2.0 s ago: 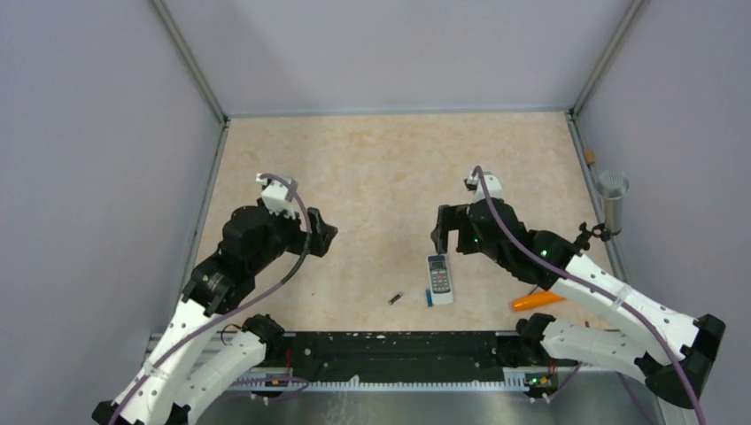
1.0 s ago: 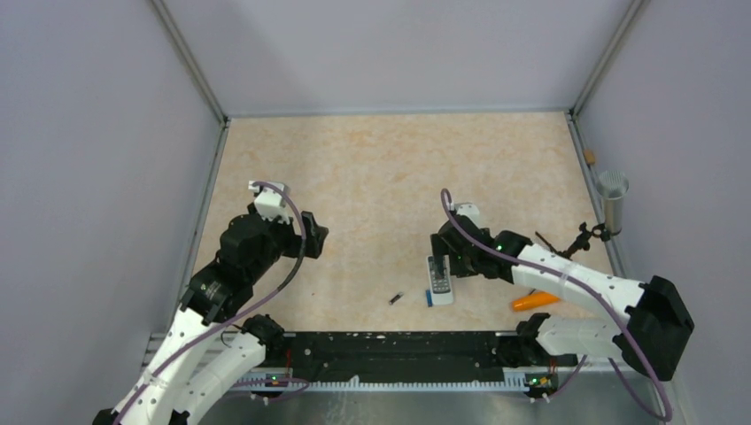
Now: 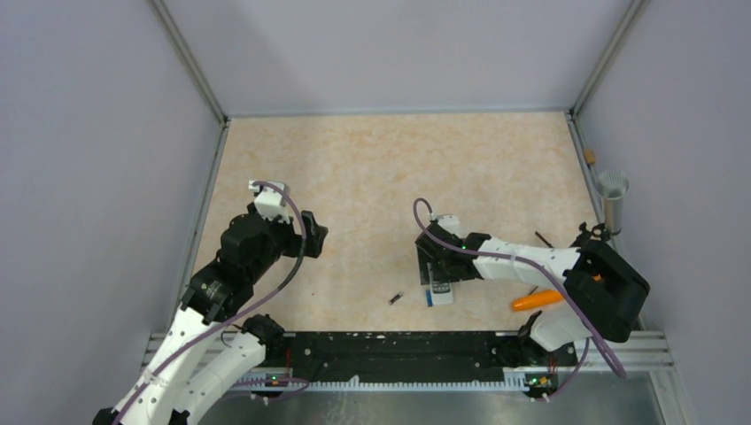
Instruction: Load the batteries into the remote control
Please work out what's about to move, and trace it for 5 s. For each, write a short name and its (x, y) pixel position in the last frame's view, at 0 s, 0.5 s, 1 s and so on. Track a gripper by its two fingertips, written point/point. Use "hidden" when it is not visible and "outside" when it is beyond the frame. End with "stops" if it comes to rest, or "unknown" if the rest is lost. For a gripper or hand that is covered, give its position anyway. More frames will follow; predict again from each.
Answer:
white remote control: (440, 279) (451, 281) (453, 282) hidden hidden hidden hidden (394, 240) (381, 249) (371, 259) (369, 257)
robot's left gripper: (291, 223)/(325, 228) (291, 223)/(325, 228) (291, 223)/(325, 228) (291, 223)/(325, 228) (297, 226)/(330, 229) (320, 245)/(348, 246) (347, 242)/(366, 242) (363, 234)/(370, 234) (369, 238)/(368, 241) stops
robot's right gripper: (426, 278)/(455, 275) (436, 286)/(463, 282) (443, 296)/(469, 292) (442, 300)/(466, 293) (445, 299)/(462, 293) (440, 289)/(458, 284) (419, 272)/(436, 268) (396, 258)/(406, 254) (384, 273)/(386, 266) (379, 281)/(381, 274) (379, 281)/(381, 274)

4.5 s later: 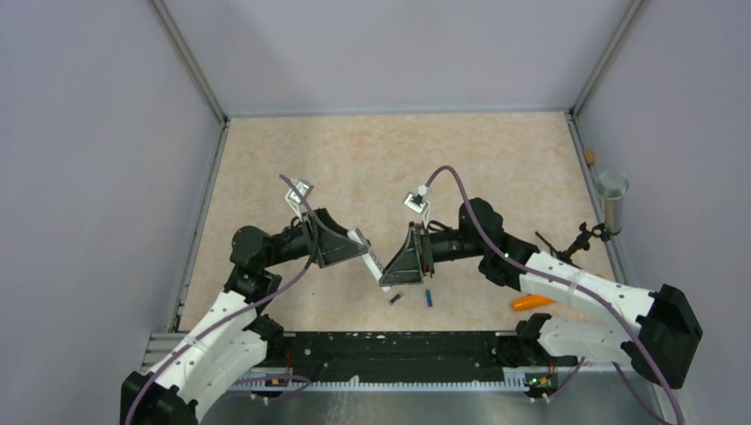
white remote control: (371, 259) (369, 257) (367, 254) (366, 252) (365, 254) (365, 255) (376, 260) (384, 270) (381, 284) (369, 285) (367, 285)
white battery cover: hidden hidden hidden hidden hidden hidden hidden (398, 288) (400, 301) (390, 301) (389, 301)
robot's left gripper: (369, 240)/(366, 245) (369, 242)/(367, 245) (365, 239)/(367, 239) (358, 242)/(365, 238) (355, 246)/(363, 240) (356, 247)/(364, 241) (353, 247)/(367, 240) (358, 249)/(368, 255) (361, 261)/(361, 278) (360, 269)/(357, 287) (360, 271)/(358, 283)
robot's right gripper: (379, 281)/(381, 274) (379, 281)/(381, 274) (379, 276)/(393, 262) (370, 278)/(388, 261) (369, 277)/(379, 268) (374, 274)/(377, 271) (385, 275)/(388, 272) (403, 287)/(406, 283) (400, 303)/(400, 299) (389, 303)/(389, 300) (385, 302)/(386, 299)

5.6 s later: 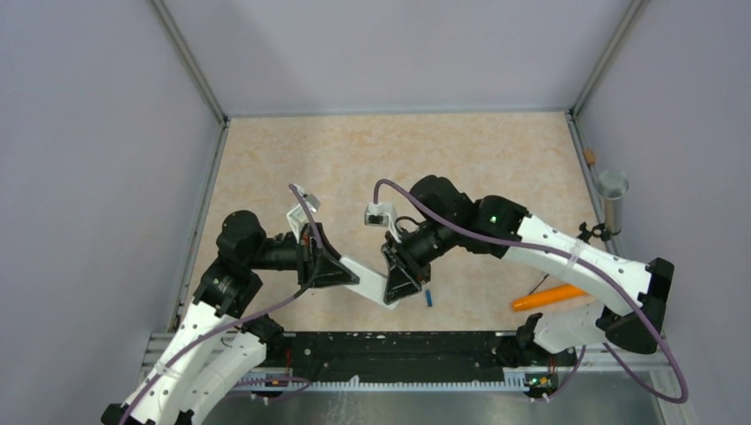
white remote control: (368, 282) (370, 268) (372, 263) (373, 259) (374, 257) (374, 257) (375, 257) (375, 259) (370, 249) (367, 252) (364, 256)
white battery cover: (390, 296) (393, 275) (395, 269) (398, 263) (398, 261) (398, 260) (401, 262) (409, 267) (421, 264) (418, 257) (414, 250)
robot's left gripper: (360, 273)/(359, 276) (359, 261)/(360, 263) (361, 256)/(362, 256) (363, 253)/(364, 253) (364, 253)/(364, 253) (365, 251)/(365, 252) (364, 250)/(364, 250) (366, 254)/(366, 255) (359, 245)/(360, 245) (351, 244)/(352, 244) (351, 250)/(352, 250)
robot's right gripper: (385, 300)/(386, 292) (402, 280)/(415, 265) (401, 273)/(416, 264) (394, 264)/(405, 259) (396, 257)/(403, 253) (394, 257)/(400, 255) (395, 256)/(396, 255) (406, 263)/(407, 262) (418, 260)/(418, 260) (407, 257)/(408, 256) (405, 244)/(406, 244)

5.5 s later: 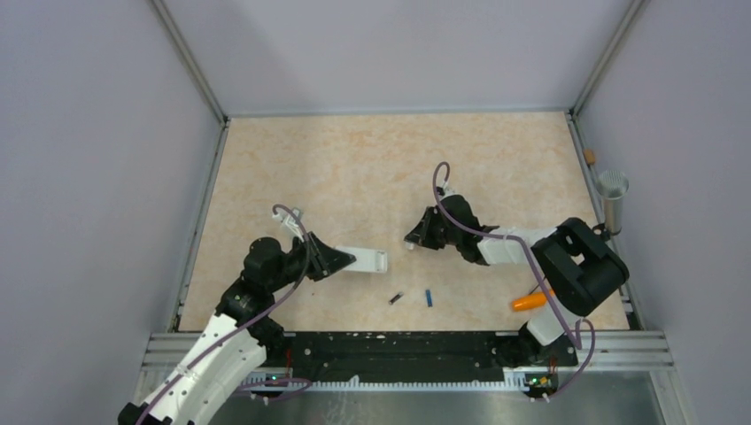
white remote control: (360, 259) (363, 265) (365, 273) (365, 280) (365, 284) (365, 285) (365, 285) (365, 286) (367, 288) (372, 291) (379, 296)
robot's left gripper: (351, 257)/(353, 256) (354, 263)/(356, 262) (357, 271)/(359, 269) (354, 278)/(359, 272) (343, 290)/(356, 282) (336, 277)/(354, 271) (337, 270)/(352, 267) (344, 275)/(347, 275) (351, 283)/(352, 283) (362, 286)/(362, 286) (366, 294)/(366, 294)
robot's right gripper: (407, 238)/(408, 238) (408, 237)/(416, 239) (420, 238)/(429, 240) (418, 262)/(428, 262) (425, 280)/(435, 278) (429, 291)/(440, 288) (423, 298)/(432, 295) (427, 303)/(434, 300) (430, 303)/(433, 302) (432, 299)/(434, 298) (425, 293)/(426, 292)

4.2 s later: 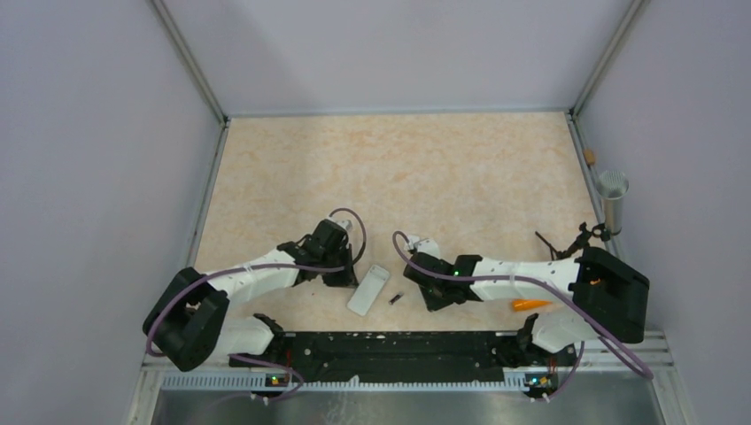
robot's left gripper: (356, 284)/(356, 284) (366, 289)/(366, 289) (364, 301)/(364, 301) (366, 311)/(367, 311) (354, 305)/(362, 305) (352, 287)/(368, 285) (366, 281)/(379, 280) (372, 284)/(382, 283) (374, 284)/(382, 283) (358, 283)/(368, 281) (351, 291)/(360, 289)
robot's right gripper: (430, 303)/(432, 302) (431, 297)/(433, 296) (423, 291)/(424, 290) (417, 286)/(419, 285) (417, 281)/(418, 279) (410, 276)/(411, 274) (397, 283)/(397, 281) (389, 281)/(389, 279) (390, 276)/(390, 274) (394, 272)/(394, 271) (395, 273)/(395, 271)

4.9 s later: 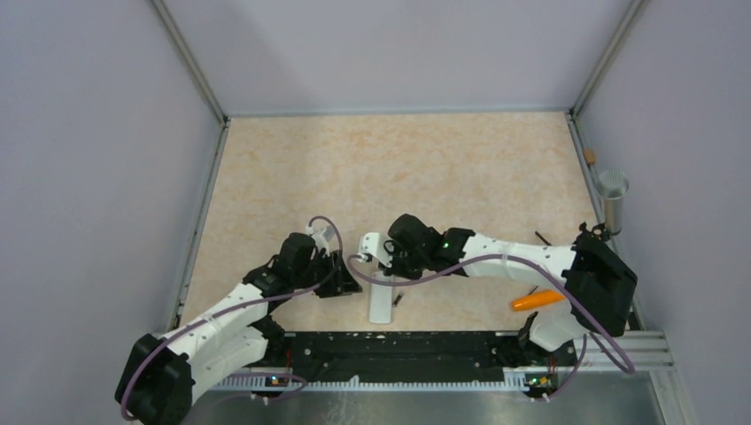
robot's left gripper: (352, 290)/(361, 288) (351, 292)/(360, 290) (351, 292)/(359, 290) (350, 292)/(359, 290) (349, 292)/(358, 290) (349, 293)/(359, 291) (350, 292)/(360, 290) (358, 286)/(364, 284) (366, 276)/(369, 276) stops
robot's right gripper: (396, 273)/(396, 271) (392, 273)/(392, 271) (388, 274)/(388, 272) (387, 273)/(387, 272) (386, 274)/(386, 272) (385, 275)/(386, 270) (384, 270)/(387, 258) (391, 259)/(399, 250) (393, 259)/(400, 257) (389, 268)/(394, 267) (389, 272)/(393, 271)

